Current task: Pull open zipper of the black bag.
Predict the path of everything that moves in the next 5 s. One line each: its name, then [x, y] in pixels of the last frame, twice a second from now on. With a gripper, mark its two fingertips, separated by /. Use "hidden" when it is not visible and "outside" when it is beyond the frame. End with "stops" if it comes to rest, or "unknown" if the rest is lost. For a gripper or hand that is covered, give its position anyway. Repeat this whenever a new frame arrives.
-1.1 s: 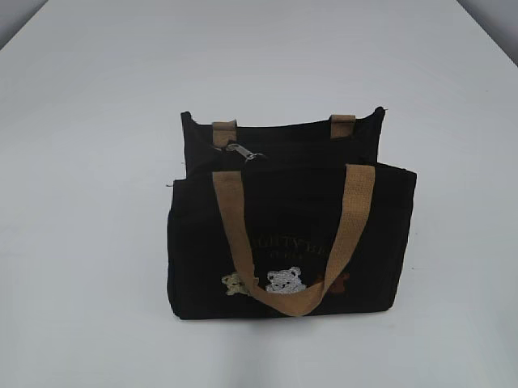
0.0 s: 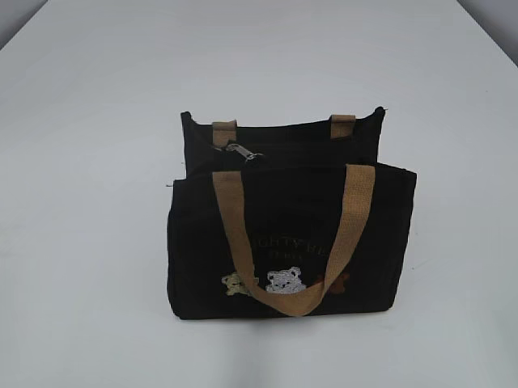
black tote bag with tan handles: [288, 220] [288, 220] [288, 220] [289, 220] [291, 219] [293, 219] [294, 218] [294, 218] [294, 218] [297, 218] [301, 217]
robot's left gripper: outside outside [18, 154]/[38, 130] [164, 136]/[187, 115] [207, 143]/[228, 128] [228, 128]/[230, 127] [229, 128]/[230, 127] [228, 128]/[230, 127] [228, 128]/[230, 127] [228, 128]/[230, 127] [234, 126]/[235, 125]
robot's right gripper: outside outside outside outside [360, 139]/[386, 108] [260, 117]/[278, 91] [249, 141]/[262, 118] [248, 142]/[258, 123] [251, 150]/[260, 132] [269, 150]/[271, 146] [299, 133]/[299, 132]

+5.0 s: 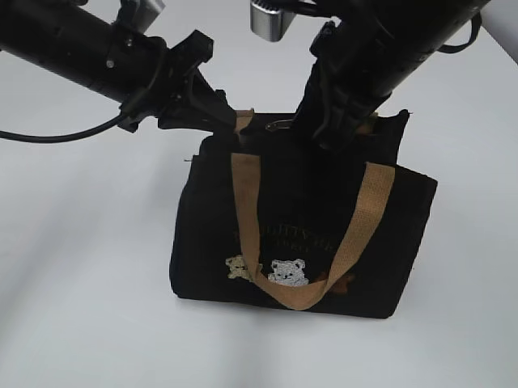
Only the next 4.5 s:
robot's left gripper: [234, 126]/[235, 125] [229, 127]/[231, 126] [229, 129]/[231, 128] [155, 82]/[183, 75] outside outside stops
robot's right gripper: [299, 133]/[299, 132] [407, 138]/[407, 138] [451, 148]/[452, 148] [469, 157]/[514, 144] outside/[444, 174] outside stops

